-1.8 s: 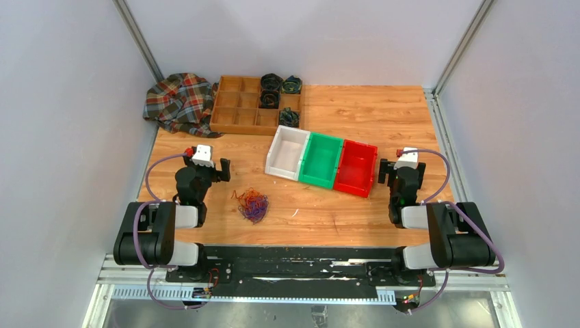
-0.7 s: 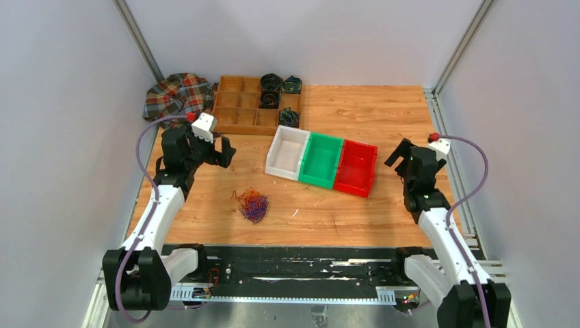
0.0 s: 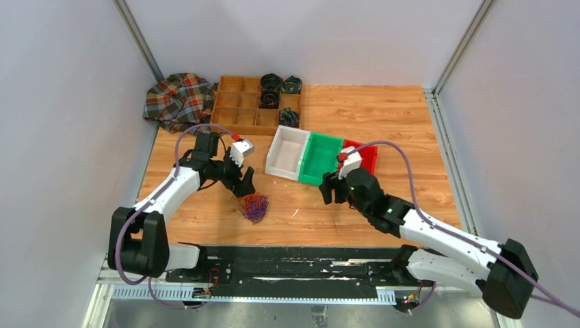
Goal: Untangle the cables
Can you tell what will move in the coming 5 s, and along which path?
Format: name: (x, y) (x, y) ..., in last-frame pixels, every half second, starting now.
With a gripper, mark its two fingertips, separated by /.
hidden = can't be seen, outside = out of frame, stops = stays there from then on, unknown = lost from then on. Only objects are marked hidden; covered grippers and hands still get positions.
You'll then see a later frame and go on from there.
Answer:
purple cable: (255, 209) (253, 209) (251, 209) (250, 205) stops
red cable: (252, 204) (249, 203) (245, 202) (242, 200) (240, 199) (238, 200) (236, 201) (235, 202) stops
orange cable: (249, 199) (246, 198) (241, 198) (237, 198) (234, 198) (232, 199) (231, 200) (229, 201) stops
robot's left gripper: (242, 176)/(255, 190) (252, 192)/(253, 193) (248, 187)/(248, 188) (243, 189)/(244, 190) (234, 188)/(235, 189) (234, 189)/(235, 190) (231, 189)/(231, 190) (222, 191)/(222, 192) (216, 177)/(227, 198) (234, 173)/(243, 198) (248, 179)/(252, 204)
robot's right gripper: (321, 186)/(339, 179) (277, 199)/(290, 188) (250, 206)/(262, 197) (256, 206)/(258, 204) (268, 203)/(271, 201) (245, 201)/(252, 197) (263, 201)/(263, 200) (277, 184)/(278, 184) (277, 179)/(278, 178) (256, 186)/(257, 186) (255, 183)/(255, 182)

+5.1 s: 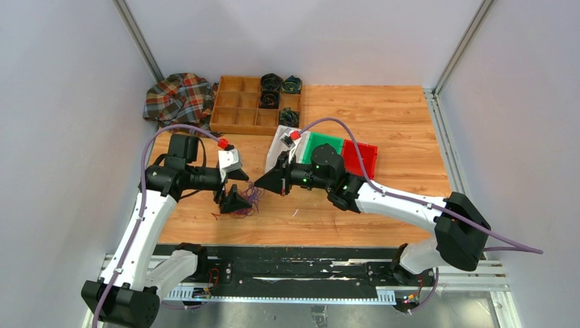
purple cable: (248, 199) (248, 203) (247, 205) (246, 206) (244, 208) (242, 205) (241, 204) (242, 202) (244, 194) (240, 177) (223, 142)
robot's left gripper: (249, 180)/(253, 205) (245, 176)/(249, 198) (246, 179)/(248, 195) (248, 189)/(249, 202) (249, 195)/(249, 196) (245, 190)/(245, 190) (241, 188)/(241, 188) (244, 182)/(244, 183) (245, 179)/(245, 180) (240, 163)/(241, 163) (228, 123)/(228, 123)
robot's right gripper: (255, 184)/(255, 183) (254, 193)/(254, 193) (250, 197)/(250, 196) (246, 197)/(246, 196) (245, 198)/(245, 197) (248, 195)/(248, 193) (253, 183)/(258, 174) (237, 193)/(246, 179) (231, 188)/(243, 175) (233, 189)/(246, 180) (239, 199)/(251, 191)

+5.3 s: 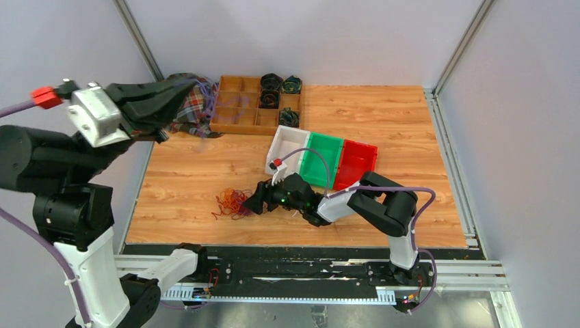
purple cable: (207, 109) (217, 122) (225, 155) (251, 149) (264, 147) (298, 141) (333, 128) (362, 128) (367, 136) (357, 156) (350, 173)
purple cable: (246, 208) (260, 212) stops
robot's left gripper: (197, 75)/(197, 75) (179, 73)/(179, 73) (223, 123)/(223, 124) (240, 120)/(240, 121) (264, 115)/(264, 115) (297, 115)/(297, 115) (334, 107)/(334, 107) (366, 110)/(366, 110) (374, 112)/(374, 112) (352, 145)/(353, 147) (335, 142)/(343, 163)
robot's right gripper: (243, 203)/(255, 197) (245, 202)/(258, 195) (255, 186)/(269, 172) (259, 181)/(274, 166) (290, 163)/(308, 155) (324, 156)/(343, 154) (360, 156)/(379, 159) (385, 161)/(402, 167) (387, 165)/(404, 171) (388, 164)/(405, 170) (382, 160)/(399, 165)

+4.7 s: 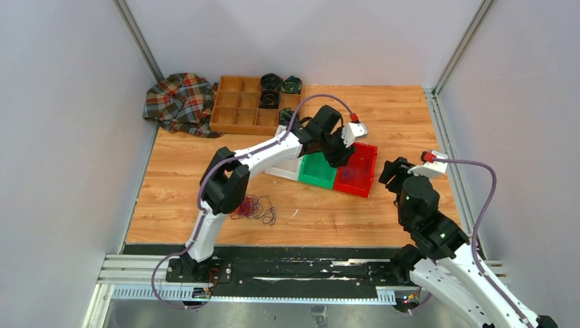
purple cable: (249, 207) (249, 207) (249, 207) (249, 207) (249, 202) (247, 191) (246, 181) (244, 170) (229, 156) (207, 140) (178, 124)
purple cable: (262, 212) (262, 212) (262, 212) (262, 212) (261, 213) (259, 215) (257, 217) (255, 219) stops
robot's left gripper: (344, 154)/(348, 164) (296, 127)/(305, 152) (238, 189)/(241, 215) (244, 193)/(247, 213) (248, 199)/(248, 199) (245, 179)/(245, 179) (245, 175)/(245, 175) (242, 158)/(242, 158) (230, 142)/(230, 142) (195, 97)/(195, 97) (145, 76)/(145, 76)
robot's right gripper: (388, 161)/(405, 167) (360, 160)/(378, 162) (279, 199)/(292, 190) (276, 205)/(288, 195) (291, 191)/(305, 180) (273, 191)/(289, 175) (246, 188)/(260, 167) (233, 200)/(246, 178) (226, 197)/(239, 179) (228, 206)/(242, 193) (238, 213)/(253, 199)

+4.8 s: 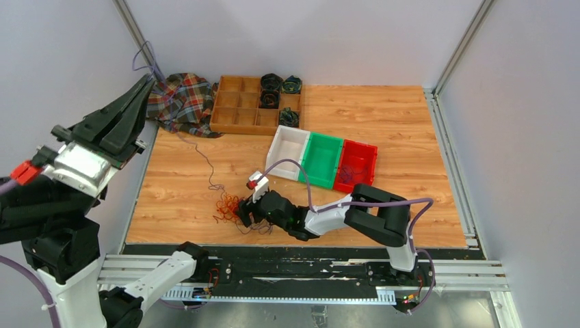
purple cable: (178, 122) (178, 127) (187, 131) (197, 135) (225, 146) (276, 151) (348, 156) (357, 146) (354, 149) (362, 147) (362, 154)
robot's left gripper: (155, 73)/(155, 73) (155, 83)/(155, 83) (165, 93)/(165, 93) (169, 98)/(169, 98) (203, 138)/(203, 138) (248, 136)/(249, 137) (305, 137)/(310, 162) (265, 157)/(272, 188) (237, 178)/(244, 208) (234, 179)/(241, 208) (233, 178)/(239, 208)
robot's right gripper: (235, 211)/(250, 199) (235, 197)/(252, 177) (208, 198)/(220, 170) (214, 175)/(214, 174) (231, 134)/(232, 133) (286, 140)/(287, 139) (351, 129)/(351, 128) (368, 117)/(369, 117) (371, 117)/(372, 117) (381, 108)/(381, 108) (373, 124)/(374, 124)

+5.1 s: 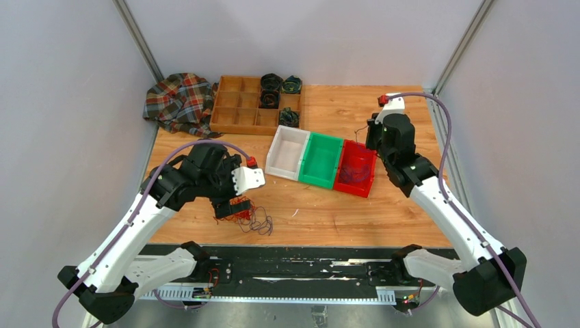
purple cable: (360, 159) (356, 172) (355, 173) (355, 173) (355, 173) (355, 173) (355, 173) hidden (355, 173) stops
purple cable: (256, 220) (256, 220) (256, 220) (256, 220) (256, 220) (257, 220) (266, 208) (278, 190) (312, 157) (336, 138) (372, 133)
red cable: (239, 209) (239, 209) (239, 209) (239, 209) (239, 209) (239, 210) (238, 209) (231, 208) (227, 208) (226, 207) (226, 204)
orange cable: (227, 208) (227, 208) (227, 208) (227, 208) (227, 208) (228, 208) (228, 208) (224, 207) (219, 207) (218, 207) (213, 207)
robot's left gripper: (233, 178)/(239, 208) (231, 179)/(237, 209) (230, 179)/(235, 208) (230, 179)/(236, 209) (223, 183)/(232, 208) (232, 189)/(238, 210) (233, 202)/(233, 202) (221, 202)/(221, 202) (213, 203)/(213, 203) (206, 201)/(206, 201) (210, 177)/(213, 188)
robot's right gripper: (370, 128)/(371, 128) (362, 155)/(363, 155) (353, 161)/(367, 159) (340, 147)/(356, 145) (276, 208)/(290, 200) (269, 218)/(269, 218) (277, 194)/(278, 194) (315, 160)/(316, 160) (375, 101)/(376, 101) (429, 64)/(430, 64) (413, 63)/(414, 63)

